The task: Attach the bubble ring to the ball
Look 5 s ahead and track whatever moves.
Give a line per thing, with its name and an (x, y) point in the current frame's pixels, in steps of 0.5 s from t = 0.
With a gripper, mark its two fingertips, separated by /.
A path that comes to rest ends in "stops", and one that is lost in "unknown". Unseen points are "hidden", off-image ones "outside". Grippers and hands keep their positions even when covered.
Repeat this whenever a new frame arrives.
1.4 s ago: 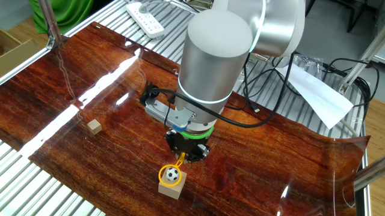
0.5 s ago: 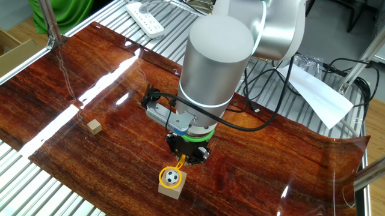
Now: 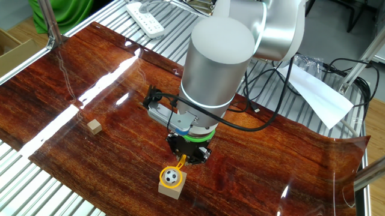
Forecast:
robot gripper: (180, 160)/(186, 163) (180, 161)/(186, 163) (180, 161)/(186, 164) (180, 161)/(186, 164) (180, 162)/(186, 164) (179, 163)/(185, 165) (178, 162)/(186, 165) (174, 160)/(191, 167) (171, 159)/(195, 169) (170, 158)/(195, 168) (168, 155)/(193, 165)

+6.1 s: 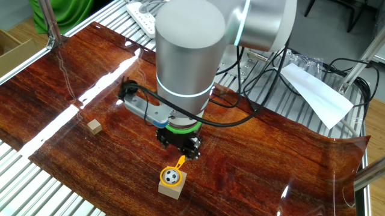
robot gripper: (164, 148)/(189, 158) (156, 147)/(182, 157) (141, 145)/(166, 156) (132, 145)/(157, 155) (128, 146)/(153, 155) (132, 148)/(148, 154) (137, 151)/(143, 153) (139, 152)/(142, 153) (139, 151)/(142, 152) (138, 149)/(141, 150) (136, 146)/(139, 147)

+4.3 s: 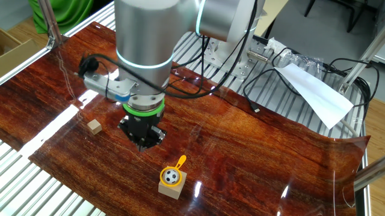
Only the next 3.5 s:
robot gripper: (139, 150)/(142, 151) (137, 148)/(140, 149) (134, 144)/(137, 145) (137, 141)/(140, 142) (151, 133)/(154, 134) (149, 134)/(152, 136) stops

